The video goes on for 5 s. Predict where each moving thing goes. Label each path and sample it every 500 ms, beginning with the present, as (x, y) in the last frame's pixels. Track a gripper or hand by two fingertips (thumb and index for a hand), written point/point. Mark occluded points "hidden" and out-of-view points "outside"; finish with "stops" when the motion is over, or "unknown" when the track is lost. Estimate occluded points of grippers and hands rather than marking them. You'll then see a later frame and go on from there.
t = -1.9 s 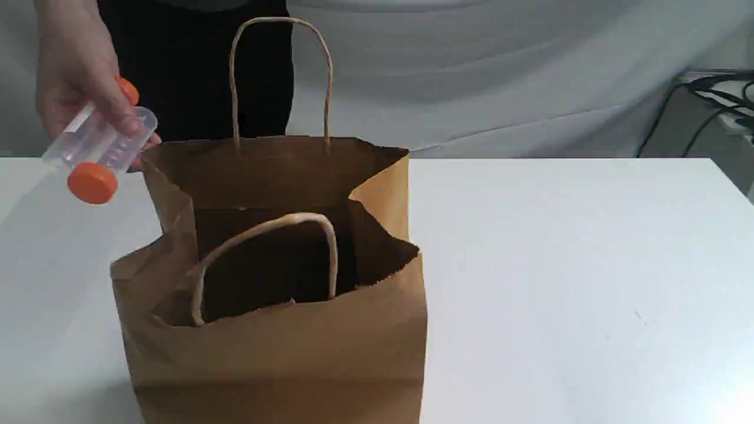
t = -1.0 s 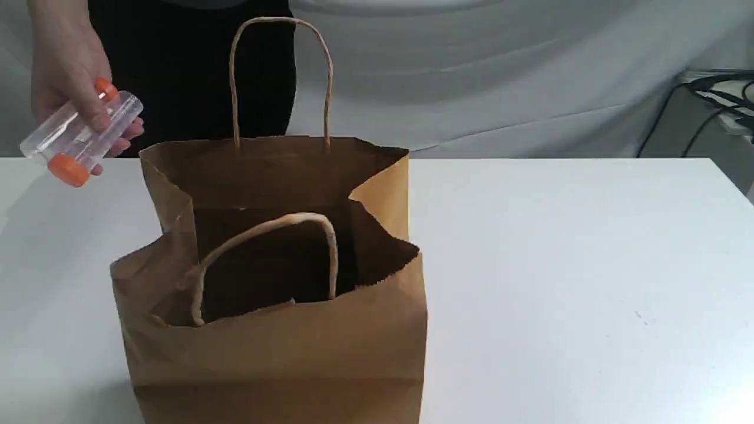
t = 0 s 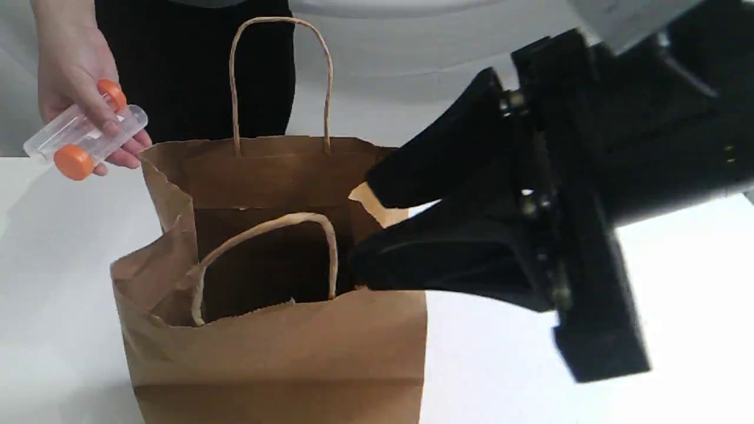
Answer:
brown paper bag: (275, 294) (275, 294) (275, 294) (275, 294) (275, 294) (275, 294) (277, 292) (281, 287) (340, 299) (370, 289) (361, 288)
clear tube with orange cap: (100, 143) (98, 147) (96, 152) (94, 157) (97, 155) (100, 153) (103, 148) (105, 142) (154, 109) (278, 18) hidden
clear tube with orange cap: (74, 122) (72, 126) (70, 130) (68, 134) (72, 131) (75, 128) (78, 125) (80, 121) (129, 95) (249, 16) hidden
left gripper: outside outside outside outside outside (204, 132)/(192, 152) (212, 143)/(202, 161) (227, 162)/(218, 177) (255, 199)/(246, 212) (258, 187)/(248, 201) (263, 182)/(253, 196)
right gripper: (369, 184)/(351, 261) (348, 194)/(335, 251) (327, 205)/(319, 241) (306, 216)/(303, 231) (307, 220)/(303, 236) (307, 225)/(303, 242) (307, 221)/(303, 237) (307, 210)/(304, 225) (312, 40)/(319, 58) (318, 9)/(326, 27) (309, 35)/(315, 54)
hand on the left: (113, 131)/(148, 144) (108, 136)/(146, 151) (103, 141)/(144, 158) (98, 146)/(141, 165) (102, 144)/(143, 159) (107, 141)/(145, 154) (108, 137)/(141, 153) (108, 133)/(134, 156) (151, 95)/(181, 101) (226, 27)/(304, 20) outside

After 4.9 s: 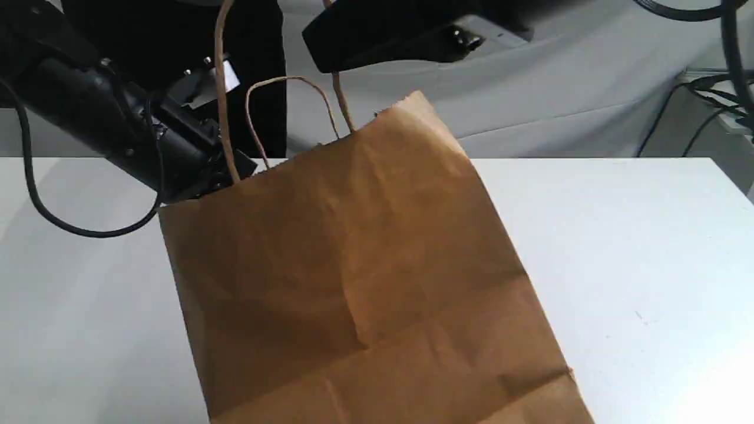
brown paper bag: (363, 294) (355, 262) (347, 229) (343, 214) (346, 225) (349, 237) (357, 240) stops
left gripper: (262, 188)/(252, 203) (267, 154)/(258, 169) (273, 120)/(264, 136) (279, 103)/(270, 119) (284, 112)/(276, 127) (290, 120)/(282, 136) (306, 92)/(296, 110) (274, 46)/(263, 65) outside outside outside
right gripper: (304, 33)/(311, 52) (327, 43)/(332, 61) (350, 53)/(354, 71) (368, 80)/(370, 98) (377, 134)/(378, 152) (386, 188)/(386, 206) (388, 194)/(388, 212) (388, 191)/(388, 209) (383, 186)/(382, 203) (386, 161)/(384, 178) (426, 84)/(425, 104)
hand on the left: outside outside outside (127, 101)/(116, 113) (131, 95)/(121, 107) (136, 88)/(125, 101) (179, 89)/(166, 100) (162, 88)/(150, 100) (129, 93)/(115, 103) (122, 97)/(107, 107) (161, 98)/(146, 107)
hand on the right: outside outside outside outside outside (350, 47)/(359, 52) (344, 42)/(351, 48) (312, 42)/(320, 50) (301, 42)/(310, 49) (318, 42)/(327, 47) (377, 47)/(384, 54)

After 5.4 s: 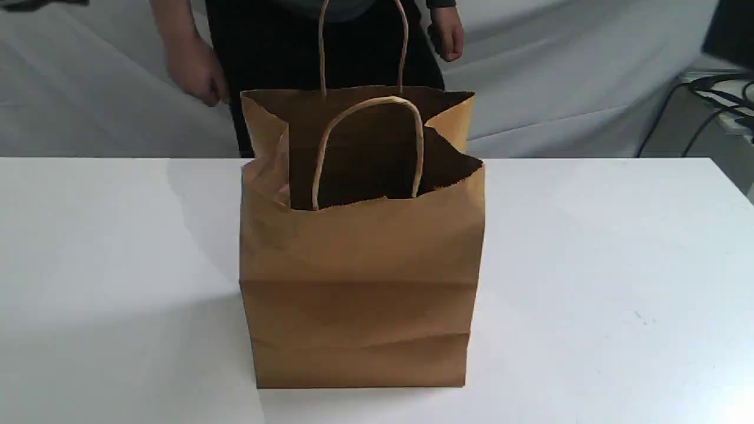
hand on the left: (226, 100)/(213, 105) (394, 50)/(391, 60) (495, 20)/(497, 33) outside outside outside outside outside outside outside outside

